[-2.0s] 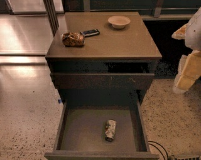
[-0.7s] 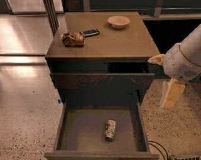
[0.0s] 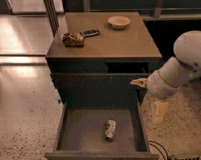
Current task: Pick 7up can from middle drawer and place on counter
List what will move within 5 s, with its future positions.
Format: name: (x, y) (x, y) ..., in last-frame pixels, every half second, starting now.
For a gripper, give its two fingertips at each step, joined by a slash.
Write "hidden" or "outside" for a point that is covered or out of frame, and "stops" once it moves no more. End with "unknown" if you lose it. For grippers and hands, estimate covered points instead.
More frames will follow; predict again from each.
robot gripper: (131, 83)/(156, 124) (128, 84)/(153, 125) (124, 89)/(146, 127) (119, 93)/(137, 130) (115, 98)/(132, 132) (112, 102)/(129, 135) (108, 104)/(124, 135) (102, 108)/(118, 137) (100, 112)/(116, 139) (100, 117)/(115, 141) (100, 122)/(115, 143)

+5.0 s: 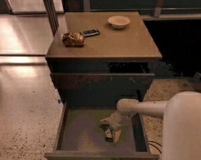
crumpled silver 7up can: (110, 131) (109, 130) (110, 130) (112, 130) (114, 131) (119, 112) (123, 93) (122, 90) (117, 80) (115, 61) (113, 42)
robot gripper: (100, 122)/(115, 143) (101, 125)/(111, 140) (103, 126)/(112, 140) (105, 127)/(114, 141) (106, 127)/(116, 142) (110, 109)/(120, 124) (113, 90)/(125, 106) (111, 87)/(124, 103) (107, 79)/(121, 94) (104, 60)/(119, 75) (102, 41)/(117, 56)

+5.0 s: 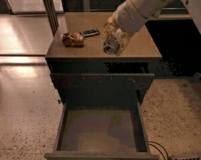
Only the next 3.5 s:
crumpled silver 7up can: (113, 42) (111, 42) (110, 41) (111, 41) (112, 45) (112, 47) (112, 47) (111, 45)
robot gripper: (102, 41)/(117, 56) (101, 40)/(115, 54) (101, 39)/(114, 53) (103, 39)/(115, 53) (104, 43)/(115, 56) (104, 45)/(113, 58) (104, 45)/(113, 58) (102, 43)/(111, 56)

